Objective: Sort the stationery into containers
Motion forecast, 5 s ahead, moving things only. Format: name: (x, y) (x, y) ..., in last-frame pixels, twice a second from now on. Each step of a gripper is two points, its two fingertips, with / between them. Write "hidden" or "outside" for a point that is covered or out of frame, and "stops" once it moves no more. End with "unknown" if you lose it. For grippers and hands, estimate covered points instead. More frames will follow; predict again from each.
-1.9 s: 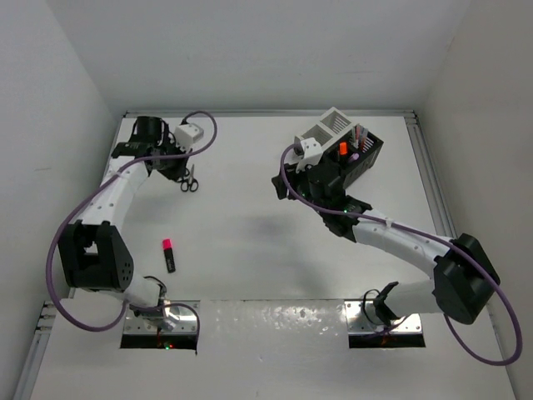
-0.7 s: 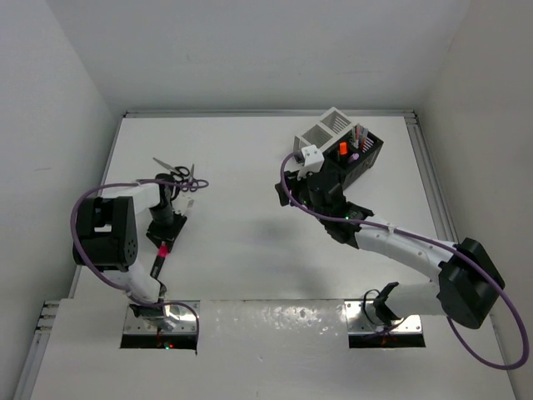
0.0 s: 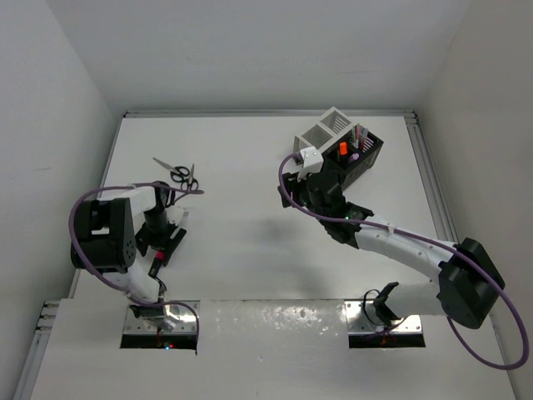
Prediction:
pink-capped black highlighter: (156, 266) (156, 258) (168, 235) (183, 193) (218, 161) hidden hidden (280, 156) hidden hidden hidden
robot's left gripper: (145, 256)/(165, 265) (149, 267)/(156, 270) (169, 229)/(175, 231) (180, 198)/(186, 202) (216, 151)/(222, 158) (227, 160)/(233, 167) (224, 159)/(235, 171) (195, 162)/(221, 179) (156, 181)/(187, 187) (152, 186)/(183, 191) (151, 187)/(182, 192)
robot's right gripper: (279, 187)/(295, 181) (279, 186)/(296, 180) (281, 185)/(298, 179) (281, 183)/(298, 177) (236, 148)/(249, 144) (229, 149)/(238, 148) (230, 151)/(232, 151) (304, 137)/(307, 137) (345, 141)/(348, 140) (341, 151)/(345, 151) (334, 157)/(353, 154)

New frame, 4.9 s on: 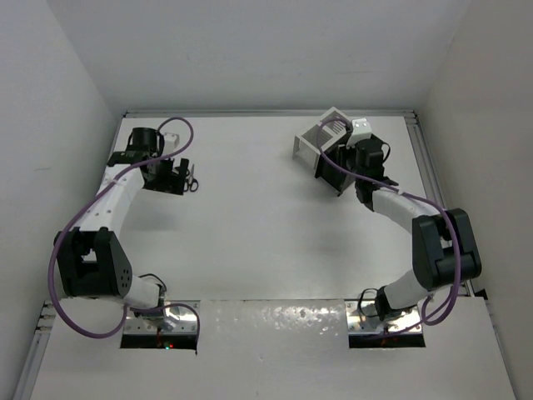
small pink and white eraser: hidden hidden hidden hidden hidden hidden (237, 145) (247, 153) (250, 156) (256, 157) hidden
robot's left gripper: (151, 187)/(182, 192) (139, 199)/(167, 207) (104, 254)/(125, 271) (107, 267)/(120, 278) (111, 273)/(116, 277) (143, 173)/(149, 177) (234, 147)/(238, 152) (248, 155)/(250, 161) (248, 159)/(251, 165) (255, 159)/(259, 165) (256, 158)/(260, 165)
robot's right gripper: (338, 154)/(348, 153) (336, 144)/(358, 141) (318, 158)/(339, 153) (313, 163)/(334, 157) (312, 164)/(333, 158) (301, 160)/(319, 153) (254, 152)/(267, 144) (245, 151)/(251, 146) (248, 152)/(250, 150) (254, 143)/(262, 141) (257, 144)/(266, 144)

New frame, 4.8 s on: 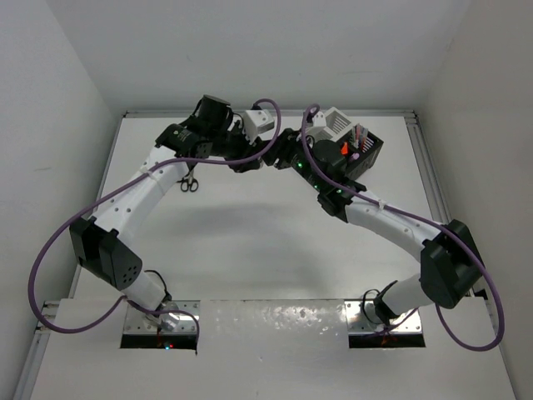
small pink and white eraser: hidden hidden (261, 153) (305, 117) (328, 115) (333, 121) hidden hidden hidden hidden hidden
large black-handled scissors: (173, 170) hidden hidden (173, 170) (173, 170) (173, 170) (173, 170) (173, 170) (173, 170) (171, 176) (168, 188)
robot's left gripper: (256, 159)/(260, 165) (256, 159)/(260, 165) (250, 150)/(266, 172) (232, 146)/(253, 169) (189, 151)/(216, 166) (172, 159)/(200, 168) (165, 169)/(187, 175) (171, 159)/(174, 161) (162, 154)/(171, 158) (162, 162)/(170, 165) (161, 184)/(168, 187)
robot's right gripper: (256, 143)/(264, 142) (260, 144)/(261, 144) (261, 147)/(262, 147) (302, 113)/(302, 114) (346, 96)/(347, 97) (340, 118)/(341, 118) (333, 116)/(343, 118) (324, 108)/(336, 109) (319, 128)/(331, 128) (322, 134)/(333, 134) (324, 136)/(335, 136)

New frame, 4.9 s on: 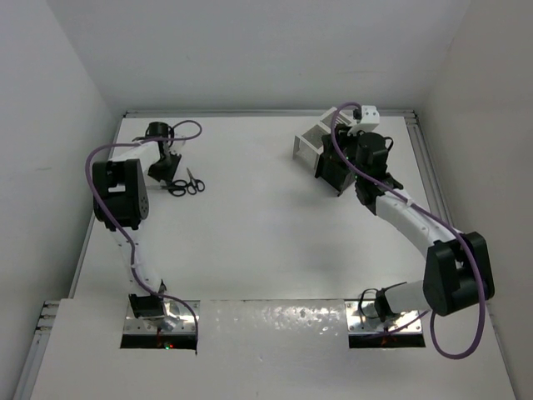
large black-handled scissors: (168, 188) (169, 192) (170, 194) (170, 194) (170, 195) (171, 197) (166, 194) (180, 168) (198, 157) (211, 156) (213, 156)
robot's left gripper: (161, 181)/(168, 184) (163, 184)/(168, 187) (174, 193)/(179, 199) (183, 190)/(186, 194) (181, 189)/(185, 194) (181, 189)/(184, 192) (173, 186)/(177, 189) (175, 156)/(179, 158) (209, 138)/(214, 140) (216, 140)/(221, 143) (218, 140)/(223, 143)
robot's right gripper: (324, 136)/(335, 136) (324, 136)/(336, 136) (322, 139)/(334, 139) (324, 146)/(335, 146) (324, 147)/(336, 146) (326, 146)/(338, 145) (318, 147)/(330, 145) (273, 150)/(281, 148) (226, 142)/(231, 140) (218, 147)/(224, 145) (220, 148)/(221, 148)

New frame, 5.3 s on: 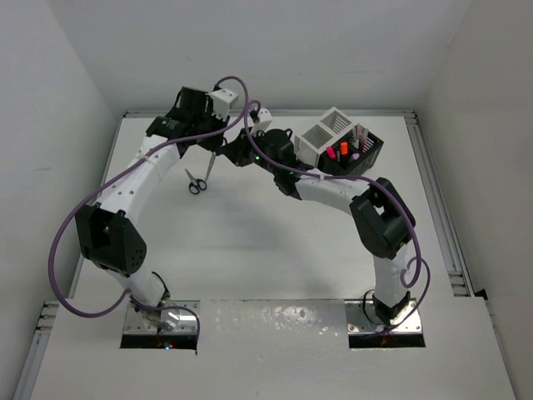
large black-handled scissors: (214, 156) (222, 159) (254, 137) (307, 101) (323, 105) (322, 124) (322, 133) stops
robot's left gripper: (220, 140)/(224, 143) (223, 142)/(231, 148) (218, 137)/(235, 149) (192, 137)/(212, 147) (179, 146)/(200, 154) (176, 148)/(197, 156) (174, 149)/(196, 157) (178, 172)/(197, 182) (185, 157)/(195, 160) (176, 166)/(186, 169) (168, 188)/(177, 191)
robot's right gripper: (221, 148)/(222, 148) (229, 151)/(230, 151) (258, 137)/(258, 136) (318, 92)/(319, 92) (328, 102)/(329, 102) (326, 122)/(326, 122) (325, 128)/(329, 128) (321, 122)/(335, 122) (317, 133)/(325, 132) (319, 141)/(326, 140) (320, 143)/(327, 142)

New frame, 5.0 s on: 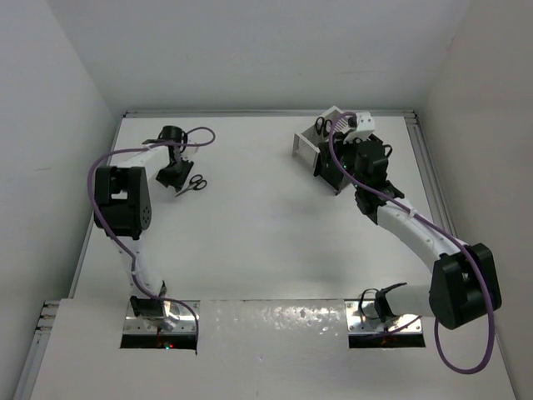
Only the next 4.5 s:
small black-handled scissors: (192, 186) (192, 186) (192, 186) (192, 186) (191, 187) (191, 188) (191, 187) (195, 184) (211, 168) (227, 152)
robot's left gripper: (169, 186)/(178, 190) (184, 180)/(196, 189) (199, 173)/(202, 176) (197, 179)/(201, 183) (193, 181)/(199, 185) (194, 184)/(197, 186) (195, 183)/(198, 185) (198, 179)/(202, 181) (209, 149)/(213, 151) (231, 145)/(234, 148)
robot's right gripper: (320, 143)/(327, 142) (322, 142)/(330, 141) (322, 144)/(330, 144) (323, 146)/(331, 145) (325, 145)/(334, 144) (328, 145)/(337, 144) (329, 144)/(339, 143) (325, 146)/(335, 145) (282, 149)/(284, 149) (245, 139)/(248, 139)

